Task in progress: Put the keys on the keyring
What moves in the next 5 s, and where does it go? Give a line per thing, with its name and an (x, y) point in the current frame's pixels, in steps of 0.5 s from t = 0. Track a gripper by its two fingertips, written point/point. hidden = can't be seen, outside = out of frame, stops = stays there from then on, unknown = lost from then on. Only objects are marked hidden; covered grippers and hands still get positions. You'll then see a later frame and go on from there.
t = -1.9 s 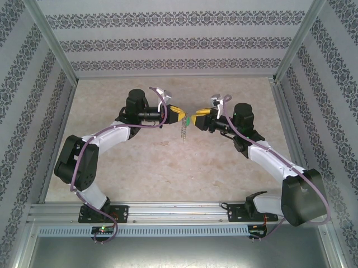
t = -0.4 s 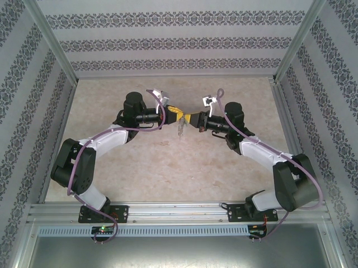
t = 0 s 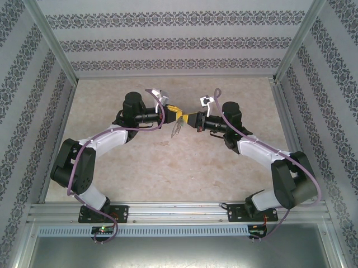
metal plate with keyrings: (177, 127) (180, 126) (181, 124) (182, 123) (182, 122) (183, 123) (184, 122) (184, 125) (183, 131) stops
robot's left gripper: (182, 113)/(182, 113) (182, 110)/(182, 110) (181, 109)/(181, 109) (182, 107)/(182, 107) (182, 108)/(182, 108) (182, 108)/(182, 108) (179, 106)/(181, 112) (177, 103)/(180, 112) (179, 108)/(180, 113) (182, 113)/(183, 117) (184, 114)/(184, 117)
robot's right gripper: (183, 117)/(183, 117) (190, 117)/(194, 116) (191, 112)/(195, 111) (185, 113)/(187, 110) (184, 109)/(186, 107) (184, 108)/(184, 108) (186, 107)/(187, 107) (185, 111)/(186, 111) (185, 117)/(186, 117) stops

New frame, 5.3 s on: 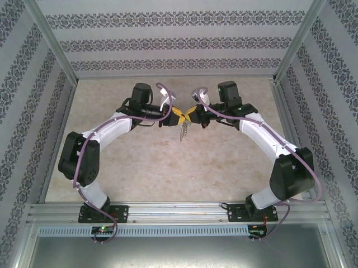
metal plate with keyrings: (183, 130) (184, 131) (185, 131) (184, 131) (182, 131) (181, 132) (181, 130) (181, 129) (181, 128) (174, 126) (180, 122)
green-capped key: (189, 124) (188, 125) (188, 125) (188, 125) (187, 125) (186, 125) (186, 122) (187, 120) (187, 120) (183, 121) (182, 120)
robot's right gripper: (185, 116)/(185, 116) (185, 117)/(185, 116) (185, 118)/(185, 117) (186, 117)/(186, 117) (186, 118)/(188, 115) (193, 117)/(197, 114) (187, 124)/(190, 120) (185, 124)/(186, 123) (186, 124)/(186, 124) (181, 125)/(181, 125) (178, 125)/(178, 125)

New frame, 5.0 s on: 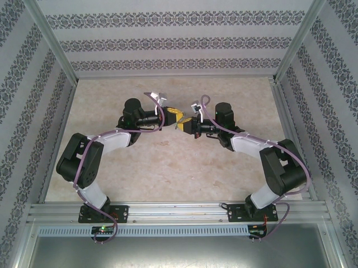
metal plate with keyrings: (180, 122) (185, 127) (180, 127) (178, 128) (180, 128) (181, 129) (182, 130) (182, 131) (181, 132) (182, 133) (184, 130)
green-capped key: (182, 120) (186, 124) (185, 123) (183, 123) (184, 123) (185, 124) (187, 124) (188, 125) (188, 126) (188, 126) (188, 123)
robot's right gripper: (178, 125)/(178, 125) (196, 125)/(200, 123) (195, 119)/(199, 116) (187, 115)/(190, 113) (183, 115)/(185, 114) (185, 114)/(185, 114) (186, 113)/(186, 113) (187, 118)/(187, 118) (186, 119)/(186, 118) (186, 118)/(186, 118) (189, 115)/(192, 111)

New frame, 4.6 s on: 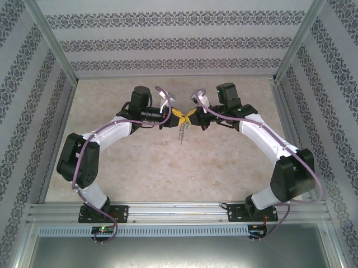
green-capped key: (188, 126) (189, 122) (190, 121) (189, 119) (190, 119) (189, 120) (188, 119) (190, 116) (189, 117) (189, 120) (191, 120)
robot's right gripper: (186, 118)/(186, 118) (193, 114)/(197, 109) (194, 120)/(199, 115) (187, 125)/(190, 120) (188, 124)/(188, 123) (189, 125)/(189, 124) (183, 124)/(184, 124) (186, 120)/(186, 120) (182, 123)/(182, 122) (184, 126)/(184, 126) (190, 126)/(190, 126)

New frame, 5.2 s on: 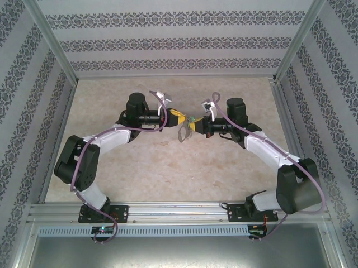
metal plate with keyrings: (185, 131) (182, 132) (182, 132) (177, 132) (175, 131) (184, 130) (189, 129) (185, 128) (182, 126) (185, 128) (189, 132)
green-capped key: (192, 120) (189, 120) (188, 123) (186, 127) (185, 126) (188, 123) (189, 122) (188, 123) (186, 119) (188, 120) (190, 123)
robot's left gripper: (185, 118)/(185, 118) (184, 120)/(184, 120) (185, 120)/(185, 120) (185, 121)/(185, 121) (185, 121)/(185, 121) (184, 117)/(184, 117) (185, 114)/(185, 114) (185, 114)/(185, 114) (185, 113)/(185, 115) (178, 109)/(180, 117) (179, 113)/(180, 119)
robot's right gripper: (191, 125)/(191, 125) (186, 124)/(186, 124) (190, 128)/(191, 128) (181, 132)/(181, 132) (186, 134)/(189, 132) (202, 128)/(207, 126) (193, 115)/(197, 112) (187, 114)/(189, 112) (187, 113)/(187, 113) (189, 113)/(190, 112) (188, 120)/(188, 119)

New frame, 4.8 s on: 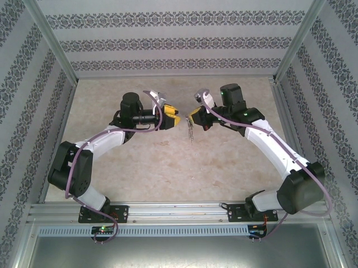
metal plate with keyrings: (190, 131) (187, 134) (185, 133) (185, 135) (187, 135) (185, 130) (181, 128) (185, 129) (189, 130) (190, 131) (187, 133)
robot's left gripper: (178, 112)/(180, 119) (182, 116)/(183, 121) (182, 118)/(183, 122) (185, 120)/(186, 123) (186, 120)/(186, 120) (187, 119)/(187, 119) (187, 116)/(187, 116) (187, 116)/(187, 116) (187, 116)/(187, 116) (187, 116)/(187, 116) (187, 119)/(187, 119)
robot's right gripper: (190, 117)/(190, 116) (186, 121)/(186, 120) (187, 121)/(187, 121) (187, 121)/(187, 121) (188, 120)/(188, 119) (197, 118)/(201, 116) (189, 123)/(192, 122) (197, 116)/(199, 115) (191, 120)/(191, 120) (190, 119)/(192, 118) (196, 128)/(202, 125)

